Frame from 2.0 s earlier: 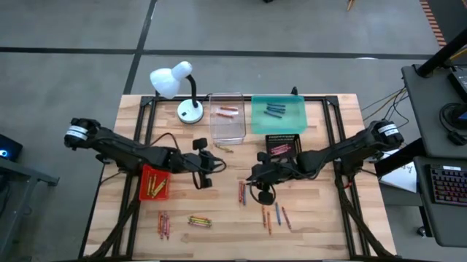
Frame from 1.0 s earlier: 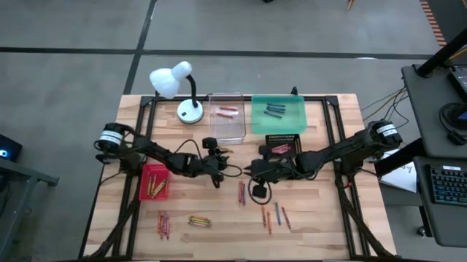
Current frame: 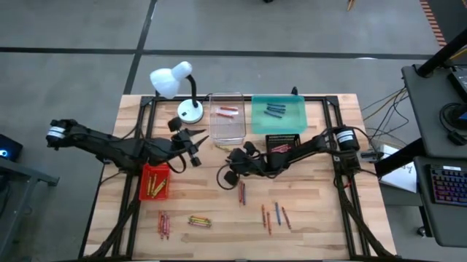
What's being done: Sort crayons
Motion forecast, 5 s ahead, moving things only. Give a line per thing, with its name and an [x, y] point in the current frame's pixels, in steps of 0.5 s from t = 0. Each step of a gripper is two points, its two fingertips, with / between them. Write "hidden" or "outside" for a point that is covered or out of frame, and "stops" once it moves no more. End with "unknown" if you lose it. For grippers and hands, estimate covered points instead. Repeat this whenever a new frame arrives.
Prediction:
yellow crayon: [224, 148] [224, 148] [224, 148] [224, 148] [222, 152] [221, 153] [223, 154] [220, 155] [219, 157] [218, 159] hidden
robot's left gripper: [206, 131]/[208, 135] [205, 130]/[207, 135] [204, 130]/[207, 134] [204, 131]/[207, 135] [209, 149]/[210, 154] [207, 151]/[208, 156] [211, 155]/[211, 160] [216, 153]/[218, 159] [216, 154]/[219, 159] [218, 158]/[218, 159] [209, 163]/[209, 163]
robot's right gripper: [226, 159]/[227, 157] [231, 149]/[231, 149] [232, 147]/[232, 147] [231, 148]/[231, 148] [231, 153]/[231, 152] [227, 153]/[227, 153] [224, 160]/[224, 160] [233, 160]/[233, 160] [236, 161]/[236, 161] [239, 163]/[239, 163] [243, 165]/[243, 165]

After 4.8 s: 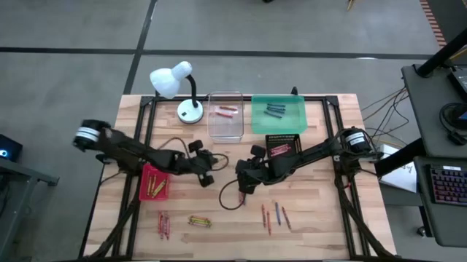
robot's left gripper: [217, 161]/[217, 161] [170, 167]/[170, 167] [147, 182]/[147, 182] [146, 180]/[149, 183] [179, 196]/[181, 200] [197, 213]/[197, 218] [201, 211]/[200, 215] [202, 210]/[201, 213] [204, 212]/[203, 216] stops
robot's right gripper: [243, 165]/[243, 165] [243, 165]/[243, 165] [243, 165]/[243, 165] [243, 166]/[243, 166] [243, 173]/[243, 173] [249, 184]/[249, 184] [262, 196]/[262, 196] [262, 198]/[262, 198] [259, 196]/[259, 196] [255, 192]/[255, 192] [254, 192]/[254, 192]

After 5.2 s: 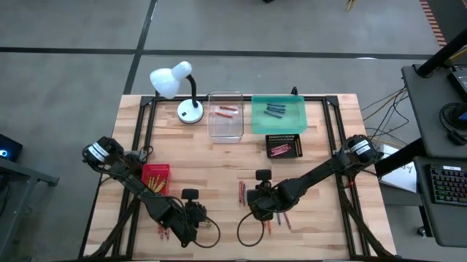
orange crayon: hidden hidden [200, 218] [201, 215] [202, 207] [209, 184] [206, 174] [204, 170] [204, 170] [204, 168] [205, 164]
robot's left gripper: [203, 212]/[203, 218] [203, 211]/[203, 219] [201, 209]/[201, 217] [200, 208]/[200, 214] [200, 206]/[200, 207] [211, 180]/[211, 180] [206, 174]/[206, 174] [207, 171]/[207, 171] [207, 170]/[207, 170] [208, 170]/[208, 170] [208, 164]/[208, 164]
robot's right gripper: [254, 192]/[254, 192] [254, 192]/[254, 192] [254, 192]/[254, 192] [253, 191]/[253, 191] [251, 191]/[251, 191] [240, 192]/[240, 192] [224, 188]/[224, 188] [216, 177]/[216, 177] [220, 172]/[220, 170] [214, 173]/[215, 164] [211, 168]/[212, 158]

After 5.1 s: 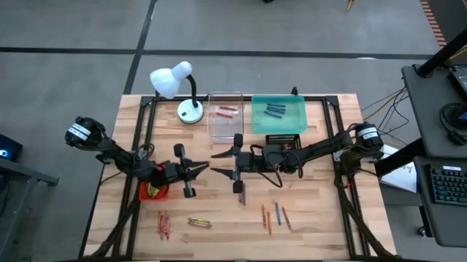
orange crayon: [205, 164] [205, 161] [206, 158] [212, 135] hidden hidden hidden hidden hidden hidden [230, 122]
robot's left gripper: [208, 164]/[208, 164] [209, 161]/[209, 161] [208, 159]/[209, 163] [193, 135]/[199, 140] [189, 131]/[195, 137] [190, 132]/[196, 137] [190, 132]/[196, 137] [190, 131]/[196, 137] [190, 132]/[196, 137] [190, 132]/[196, 137] [202, 145]/[206, 152]
robot's right gripper: [211, 168]/[211, 158] [205, 163]/[206, 155] [206, 159]/[206, 158] [210, 130]/[210, 129] [221, 107]/[221, 106] [222, 111]/[222, 110] [220, 109]/[220, 109] [225, 116]/[225, 116] [226, 119]/[227, 118] [222, 117]/[224, 113] [232, 131]/[233, 127]

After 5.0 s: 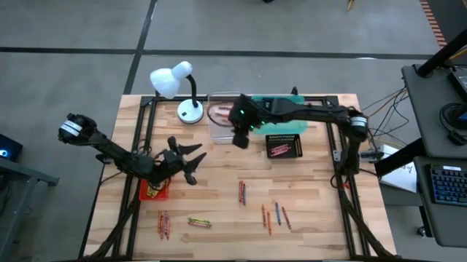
robot's left gripper: [202, 145]/[206, 152] [219, 155]/[223, 163] [226, 160]/[229, 169] [225, 161]/[227, 169] [225, 162]/[227, 170] stops
robot's right gripper: [232, 131]/[233, 127] [261, 171]/[262, 167] [293, 193]/[295, 191] [295, 218]/[298, 216] [290, 222]/[293, 220] [286, 217]/[289, 214] [285, 216]/[288, 213] [287, 211]/[287, 211] [285, 196]/[285, 196] [269, 178]/[269, 178] [264, 152]/[264, 152]

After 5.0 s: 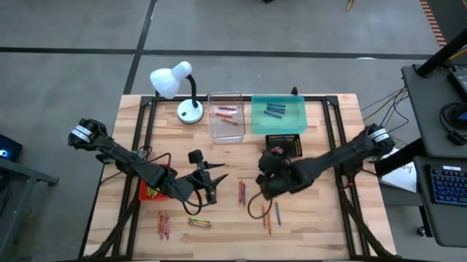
pink crayon: hidden hidden hidden [244, 130] [244, 121] hidden hidden hidden hidden hidden [277, 149]
robot's left gripper: [225, 165]/[228, 173] [226, 165]/[229, 173] [221, 151]/[225, 159] [229, 130]/[232, 138] [226, 121]/[229, 129] [226, 121]/[229, 129] [226, 121]/[230, 129] [227, 120]/[230, 127] [220, 102]/[224, 109] [215, 93]/[219, 100] [216, 93]/[220, 100]
robot's right gripper: [264, 152]/[264, 152] [253, 155]/[253, 155] [244, 144]/[244, 144] [242, 127]/[242, 127] [245, 123]/[245, 123] [277, 141]/[277, 141] [283, 142]/[283, 142] [278, 141]/[278, 141] stops

